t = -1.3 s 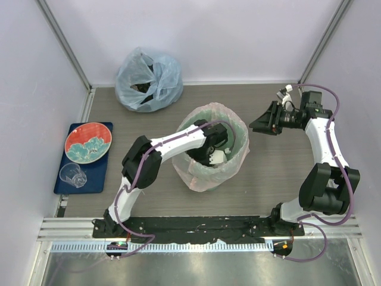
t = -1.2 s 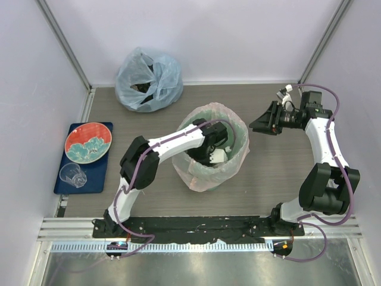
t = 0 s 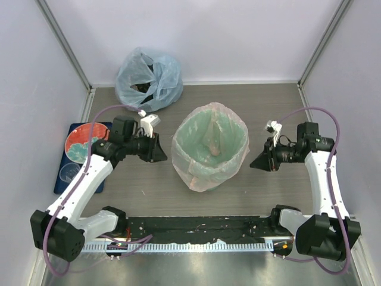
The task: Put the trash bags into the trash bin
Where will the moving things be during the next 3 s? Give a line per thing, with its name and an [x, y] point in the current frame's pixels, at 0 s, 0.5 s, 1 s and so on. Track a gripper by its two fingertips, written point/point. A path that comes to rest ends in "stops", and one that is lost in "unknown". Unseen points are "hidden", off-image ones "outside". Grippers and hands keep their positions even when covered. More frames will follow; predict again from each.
green bin with pink liner: [211, 147] [216, 145] [216, 141] [211, 134] [207, 126] stops
robot's left gripper: [165, 156]/[167, 157] [189, 135]/[190, 134] [181, 110]/[184, 107] [152, 111]/[155, 108] [142, 115]/[151, 108] [122, 113]/[140, 110] [133, 143]/[154, 147]
robot's right gripper: [250, 165]/[251, 163] [249, 178]/[249, 175] [235, 182]/[235, 179] [207, 176]/[207, 174] [181, 171]/[180, 160] [194, 117]/[206, 99] [253, 146]/[270, 142]

